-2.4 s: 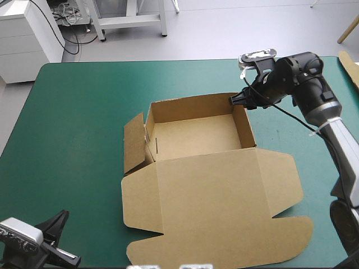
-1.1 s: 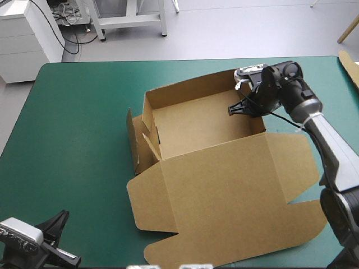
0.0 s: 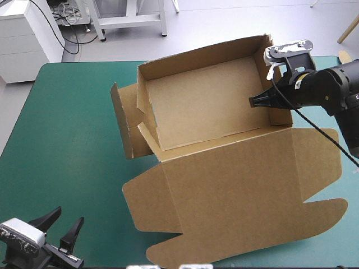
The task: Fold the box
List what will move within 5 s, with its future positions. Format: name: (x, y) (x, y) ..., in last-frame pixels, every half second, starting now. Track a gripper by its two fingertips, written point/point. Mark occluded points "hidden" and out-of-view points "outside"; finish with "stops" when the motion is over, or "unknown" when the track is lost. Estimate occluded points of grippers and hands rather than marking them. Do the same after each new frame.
brown cardboard box: (225, 154) (226, 155) (228, 155) (228, 155) (226, 155) (225, 155) (226, 154) (225, 154) (223, 155) (221, 158) (217, 156)
left gripper: (60, 208)/(82, 218) (73, 190)/(87, 207) (86, 170)/(94, 189) (87, 146)/(97, 158) (100, 141)/(103, 147) (109, 134)/(110, 138) (119, 129)/(119, 133) (132, 129)/(132, 133) (141, 125)/(141, 129) (144, 118)/(144, 123) (145, 114)/(146, 119)
right gripper: (269, 102)/(274, 102) (270, 102)/(274, 102) (270, 103)/(274, 103) (270, 103)/(274, 103) (269, 102)/(274, 102) (269, 102)/(274, 102) (269, 102)/(274, 102) (269, 101)/(274, 101) (264, 102)/(268, 102) (256, 102)/(260, 102) (252, 101)/(256, 101)

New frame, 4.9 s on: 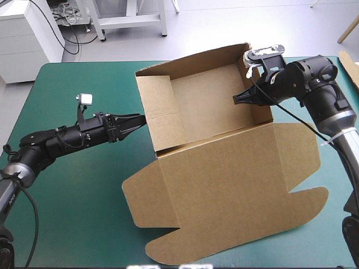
brown cardboard box: (218, 156) (214, 157) (207, 159) (204, 159) (203, 165) (202, 179) (201, 179) (199, 174) (198, 168) stops
left gripper: (146, 117)/(146, 122) (144, 107)/(145, 112) (141, 112)/(142, 117) (138, 113)/(140, 119) (137, 115)/(141, 119) (140, 124)/(146, 126) (141, 125)/(147, 126) (138, 121)/(150, 123) (135, 116)/(152, 120) (133, 95)/(151, 97) (112, 106)/(125, 119)
right gripper: (252, 101)/(257, 101) (249, 102)/(253, 102) (237, 105)/(241, 104) (231, 105)/(235, 104) (232, 109)/(237, 109) (231, 122)/(236, 121) (229, 124)/(234, 123) (221, 119)/(231, 119) (213, 114)/(229, 115) (211, 96)/(227, 100) (214, 90)/(231, 94)

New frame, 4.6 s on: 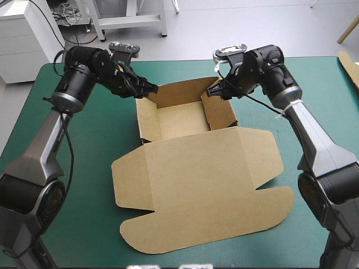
brown cardboard box: (197, 168) (197, 168) (197, 168) (197, 168) (204, 165) (237, 153) (301, 142) (307, 144) (310, 145) stops
left gripper: (133, 92)/(150, 94) (109, 108)/(122, 123) (88, 135)/(97, 162) (80, 191)/(89, 229) (82, 207)/(91, 247) stops
right gripper: (211, 94)/(227, 98) (215, 90)/(232, 94) (217, 90)/(234, 94) (216, 106)/(230, 108) (231, 109)/(236, 108) (267, 102)/(271, 102) (347, 103)/(352, 105) (348, 97)/(357, 106) (349, 78)/(358, 90) (305, 72)/(323, 71) (284, 129)/(304, 114)

